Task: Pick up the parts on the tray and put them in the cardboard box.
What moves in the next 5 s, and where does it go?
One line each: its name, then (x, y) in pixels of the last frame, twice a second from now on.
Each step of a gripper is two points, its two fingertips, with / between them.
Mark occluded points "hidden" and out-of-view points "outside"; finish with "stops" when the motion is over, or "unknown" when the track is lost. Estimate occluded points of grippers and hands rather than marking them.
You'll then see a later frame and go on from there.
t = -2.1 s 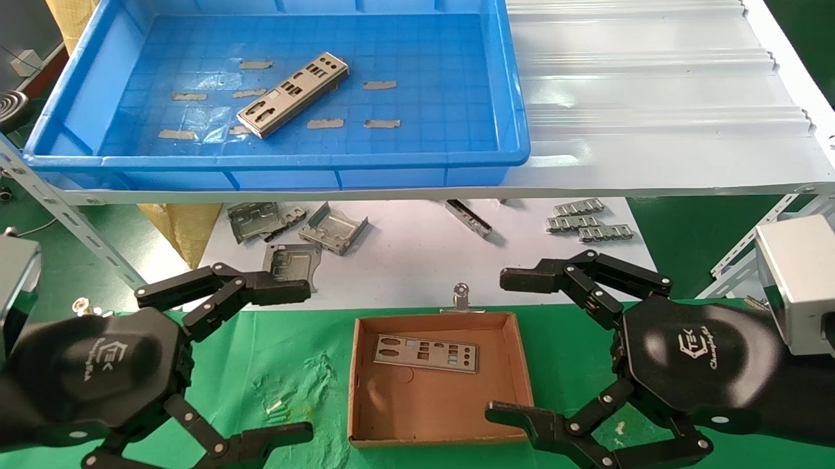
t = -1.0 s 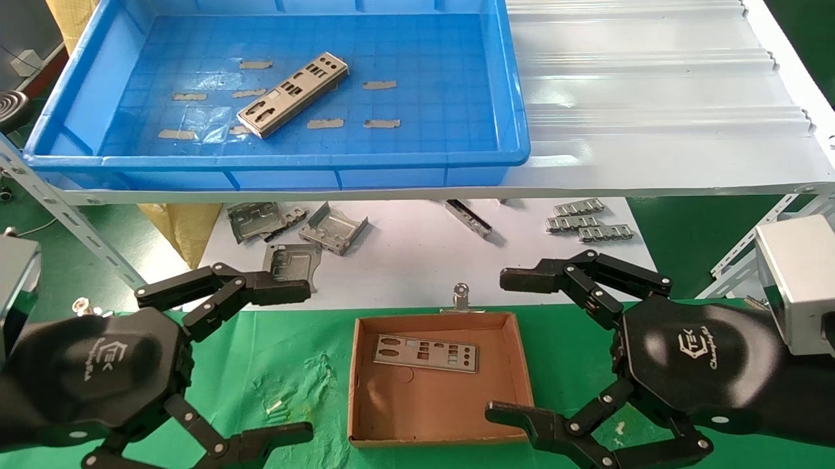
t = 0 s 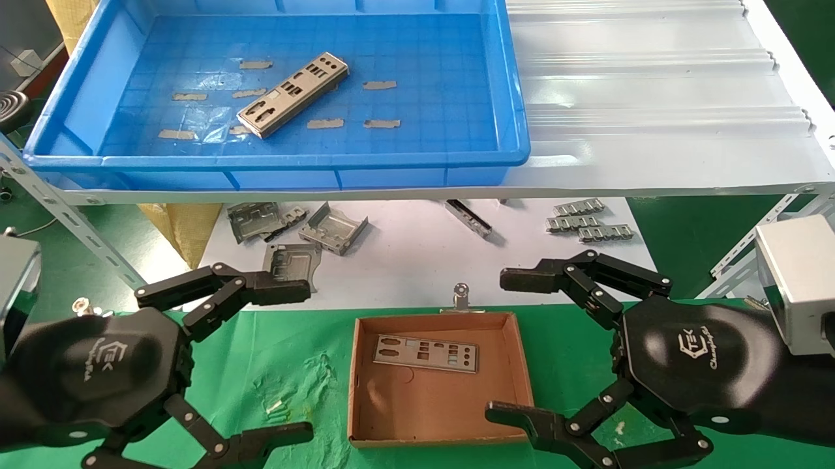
robot's left gripper: (302, 418)/(301, 305) (302, 418)/(301, 305) (302, 418)/(301, 305) (302, 418)/(301, 305) (302, 418)/(301, 305) (302, 418)/(301, 305) (302, 418)/(301, 305) (302, 417)/(301, 304) (309, 248)/(290, 168) (322, 115)/(293, 61) (327, 95)/(293, 52)
robot's right gripper: (495, 416)/(500, 282) (495, 416)/(500, 282) (495, 416)/(500, 282) (495, 416)/(500, 282) (495, 416)/(500, 282) (494, 416)/(499, 282) (487, 404)/(493, 289) (475, 374)/(479, 309) (471, 349)/(472, 330) stops

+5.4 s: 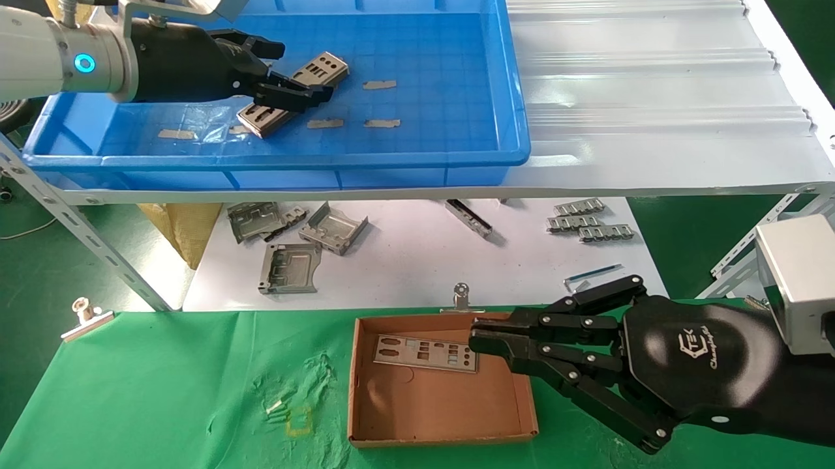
perforated metal plate: (292, 95) (292, 95) (293, 95) (295, 86) (302, 65) (339, 131) (390, 257) (422, 323) (440, 348) (442, 362) (442, 362)
robot's left gripper: (330, 92)/(293, 53) (335, 95)/(299, 58) (337, 95)/(307, 66) (331, 74)/(314, 57) (343, 47)/(330, 30) (374, 117)/(368, 93) (401, 255)/(399, 229) (453, 340)/(450, 318) (466, 358)/(464, 337) (467, 362)/(465, 334) (467, 385)/(462, 332)
robot's right gripper: (471, 343)/(472, 335) (472, 359)/(474, 321) (480, 389)/(485, 298) (492, 411)/(497, 285) stops

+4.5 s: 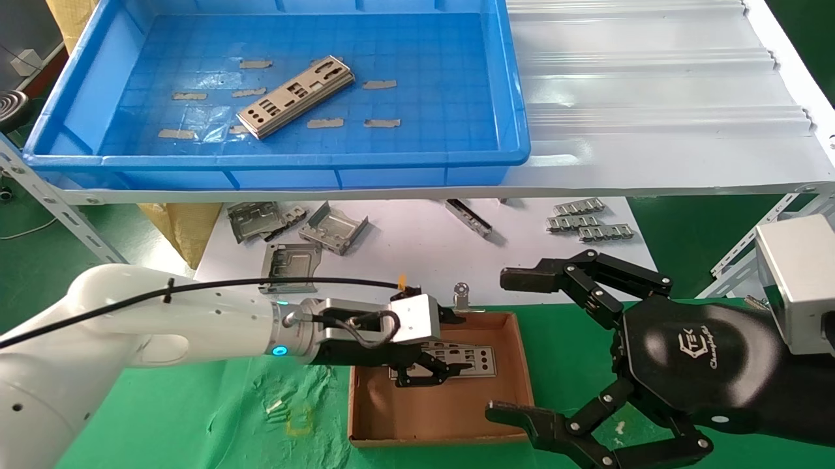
robot's left gripper: (467, 362)/(465, 334) (467, 385)/(462, 332) (459, 388)/(452, 322) (434, 374)/(422, 302) (396, 367)/(383, 289) (348, 380)/(339, 289) (302, 420)/(301, 306) stops

